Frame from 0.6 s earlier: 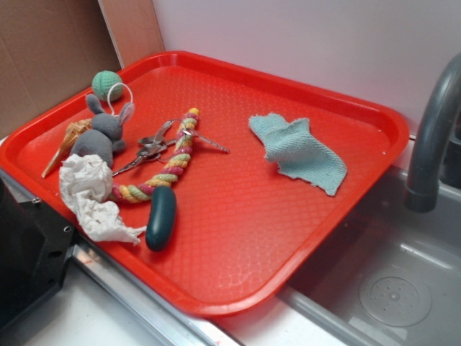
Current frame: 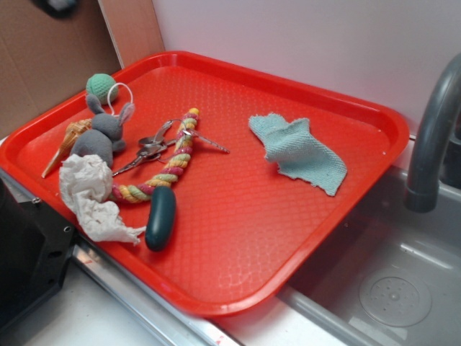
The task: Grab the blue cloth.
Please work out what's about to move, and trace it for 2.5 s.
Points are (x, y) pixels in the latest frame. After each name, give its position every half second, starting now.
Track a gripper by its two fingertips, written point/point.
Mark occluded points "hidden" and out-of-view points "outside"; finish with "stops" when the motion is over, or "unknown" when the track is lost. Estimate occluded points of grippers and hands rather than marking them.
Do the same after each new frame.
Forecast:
blue cloth: (299, 152) (299, 152) (299, 154) (294, 158) (290, 158) (295, 161)
robot's right gripper: outside/(65, 12) (224, 47)/(227, 82) (329, 107)/(305, 141) (292, 138)/(261, 172) (283, 131)/(255, 165) (280, 146)/(266, 166)

